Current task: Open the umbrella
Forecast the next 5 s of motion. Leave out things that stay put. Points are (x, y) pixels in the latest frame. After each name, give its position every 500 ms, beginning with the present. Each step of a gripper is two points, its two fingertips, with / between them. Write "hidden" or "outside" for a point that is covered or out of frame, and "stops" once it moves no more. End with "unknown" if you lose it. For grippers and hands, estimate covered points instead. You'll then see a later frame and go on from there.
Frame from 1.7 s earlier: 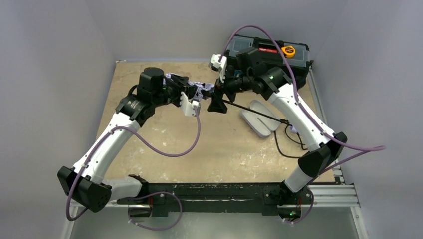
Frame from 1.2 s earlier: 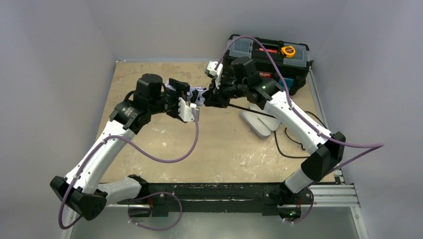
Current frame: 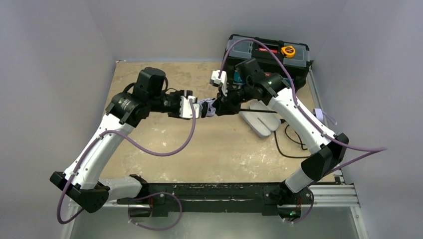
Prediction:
lavender umbrella with black lining: (223, 109) (225, 110) (218, 119) (216, 119) (221, 115) (221, 118) (222, 118) (224, 119) (225, 118) (225, 120) (221, 119)
robot's left gripper: (195, 102)/(195, 110) (196, 106)/(196, 106) (195, 96)/(195, 96) (182, 87)/(188, 104) (196, 110)/(195, 124) (197, 108)/(197, 115) (198, 113)/(198, 116) (199, 112)/(199, 121) (201, 118)/(201, 118) (202, 118)/(202, 118) (201, 102)/(201, 102)
robot's right gripper: (217, 113)/(217, 113) (217, 112)/(217, 112) (219, 119)/(219, 118) (218, 121)/(218, 121) (220, 117)/(220, 117) (219, 122)/(219, 122) (219, 122)/(219, 121) (220, 122)/(220, 122) (223, 121)/(223, 121) (224, 122)/(224, 121) (221, 118)/(221, 118)

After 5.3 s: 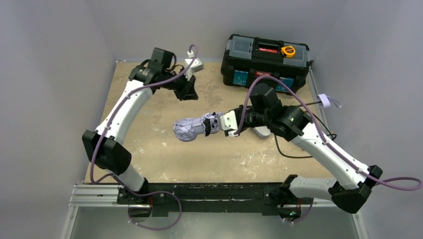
lavender umbrella with black lining: (215, 123) (217, 121) (217, 121) (217, 121) (217, 122) (213, 117) (201, 119) (194, 114) (193, 115) (195, 114) (189, 102)
robot's left gripper: (197, 97)/(198, 98) (182, 93)/(184, 116) (195, 113)/(195, 121) (198, 113)/(198, 117) (198, 115)/(199, 118) (200, 106)/(200, 106) (178, 91)/(188, 98) (161, 80)/(173, 95) (183, 94)/(184, 116) (185, 107)/(184, 108) (172, 91)/(173, 93)
robot's right gripper: (218, 122)/(218, 121) (218, 124)/(218, 123) (218, 123)/(218, 122) (219, 123)/(219, 123) (219, 124)/(219, 124) (219, 121)/(219, 121) (216, 110)/(216, 110) (205, 109)/(205, 109) (200, 111)/(200, 111) (199, 108)/(201, 100) (225, 33)/(242, 14)

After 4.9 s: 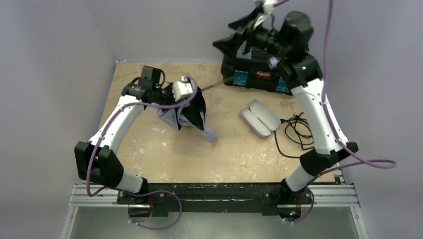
lavender umbrella with black lining: (187, 107) (195, 89) (200, 86) (200, 90) (192, 89) (207, 96) (208, 113) (207, 123) (200, 107) (200, 121) (200, 126)
robot's left gripper: (177, 103)/(178, 105) (183, 79)/(184, 81) (193, 91)/(194, 93) (169, 89)/(178, 101) (152, 77)/(164, 92) (129, 113)/(143, 126) (133, 75)/(150, 88) (157, 88)/(170, 105) (152, 79)/(167, 95) (187, 103)/(190, 112) (207, 104)/(209, 109)
robot's right gripper: (212, 44)/(225, 27) (231, 28)/(251, 9) (209, 15)/(221, 8) (213, 9)/(213, 9) (204, 28)/(204, 28) (216, 32)/(216, 32) (205, 55)/(205, 55) (201, 74)/(201, 74) (200, 45)/(200, 45) (193, 66)/(193, 66) (192, 59)/(192, 59)

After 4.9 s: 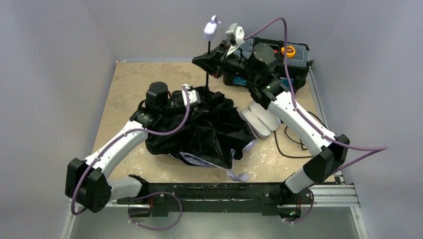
robot's left gripper: (207, 105)/(208, 110) (207, 105)/(208, 110) (197, 100)/(201, 109) (198, 112)/(200, 116) (198, 117)/(200, 121) (196, 109)/(201, 122) (195, 103)/(200, 115) (206, 99)/(208, 106) (209, 104)/(210, 106) (208, 99)/(210, 103) (205, 94)/(206, 98)
robot's right gripper: (192, 60)/(192, 60) (192, 55)/(192, 55) (195, 53)/(195, 53) (195, 51)/(195, 51) (196, 46)/(196, 46) (195, 52)/(195, 52) (194, 55)/(194, 55) (192, 57)/(192, 57) (190, 56)/(190, 56) (188, 50)/(188, 50) (190, 46)/(190, 46)

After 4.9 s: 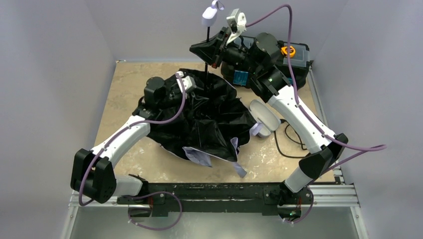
lavender umbrella with black lining: (200, 116) (197, 127) (196, 125) (194, 126) (192, 124) (190, 121) (189, 120) (189, 124) (197, 134) (199, 132) (198, 125)
robot's left gripper: (205, 94)/(208, 100) (205, 97)/(209, 107) (212, 85)/(214, 89) (209, 87)/(210, 87) (206, 86)/(206, 86) (197, 78)/(197, 79) (192, 75)/(192, 76) (198, 83)/(198, 84) (205, 94)/(205, 94) (208, 91)/(208, 91) (203, 99)/(204, 102)
robot's right gripper: (190, 47)/(190, 47) (194, 57)/(194, 57) (194, 57)/(194, 57) (205, 73)/(214, 58) (211, 107)/(214, 100) (212, 120)/(213, 114) (235, 123)/(237, 111) (223, 103)/(229, 87) (210, 50)/(219, 35) (200, 42)/(201, 41) (195, 29)/(195, 29)

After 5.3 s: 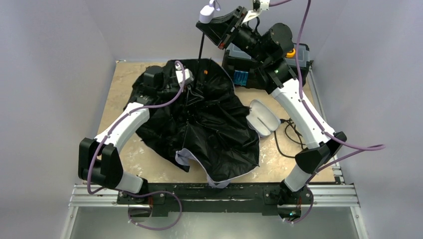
lavender umbrella with black lining: (197, 120) (178, 108) (159, 95) (138, 85) (124, 73) (123, 66) (130, 66) (135, 66) (136, 67) (139, 65) (147, 61)
robot's left gripper: (202, 95)/(203, 98) (195, 91)/(197, 97) (188, 90)/(188, 91) (162, 80)/(162, 81) (150, 58)/(150, 59) (165, 55)/(165, 56) (165, 55)/(165, 56) (160, 56)/(160, 57) (156, 52)/(156, 53) (152, 56)/(152, 57) (157, 36)/(156, 41)
robot's right gripper: (198, 21)/(198, 21) (200, 10)/(200, 10) (207, 19)/(209, 17) (223, 65)/(239, 47) (237, 61)/(259, 42) (201, 67)/(211, 50) (200, 103)/(205, 89) (204, 83)/(213, 70) (207, 109)/(211, 103) (217, 116)/(217, 115) (224, 106)/(224, 106)

